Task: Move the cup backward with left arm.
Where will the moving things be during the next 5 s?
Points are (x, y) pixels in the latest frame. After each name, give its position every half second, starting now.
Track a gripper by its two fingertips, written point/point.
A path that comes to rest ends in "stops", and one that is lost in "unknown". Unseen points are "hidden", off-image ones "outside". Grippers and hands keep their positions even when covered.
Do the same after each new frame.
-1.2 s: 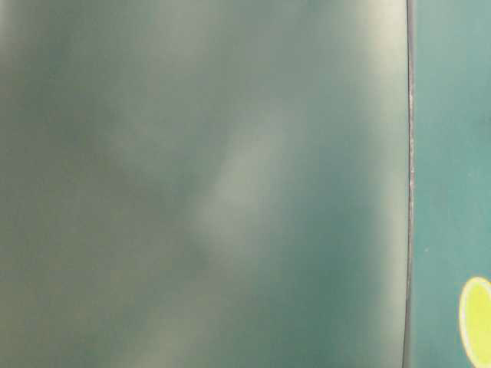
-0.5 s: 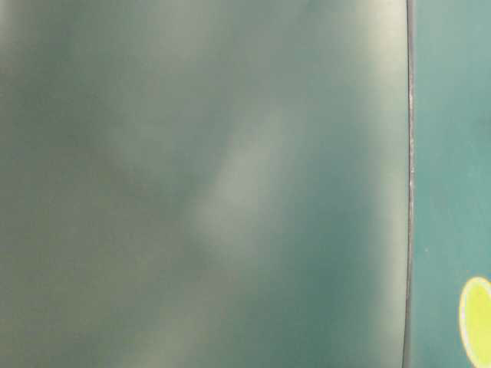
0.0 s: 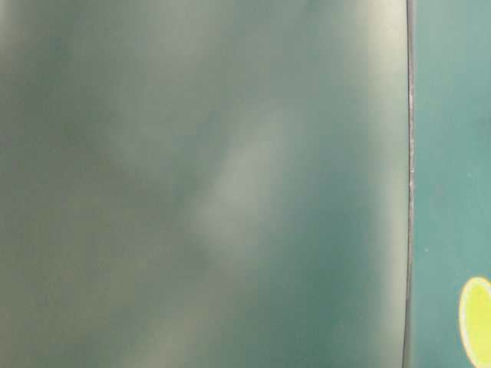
yellow-orange plastic cup: (479, 323) (479, 323) (479, 323) (479, 323) (479, 321) (478, 318) (478, 315) (476, 307) (472, 297) (459, 281) (426, 265)
black and white robot gripper: outside outside outside outside outside outside (489, 354)/(485, 308) (489, 341)/(480, 300) (489, 323)/(473, 289) (478, 283)/(453, 273) (440, 246)/(417, 256)

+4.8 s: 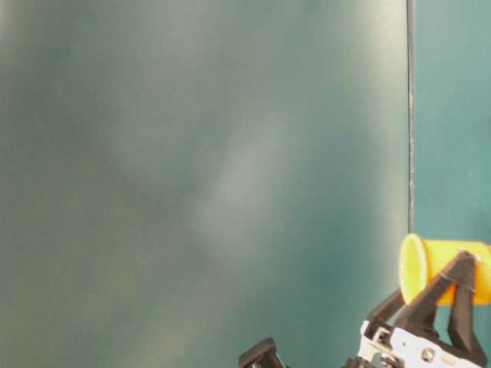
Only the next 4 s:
yellow-orange plastic cup: (447, 271) (405, 260) (395, 257) stops
black and white robot gripper: (467, 254)/(437, 263) (414, 239)/(399, 250) (403, 237)/(394, 247) stops

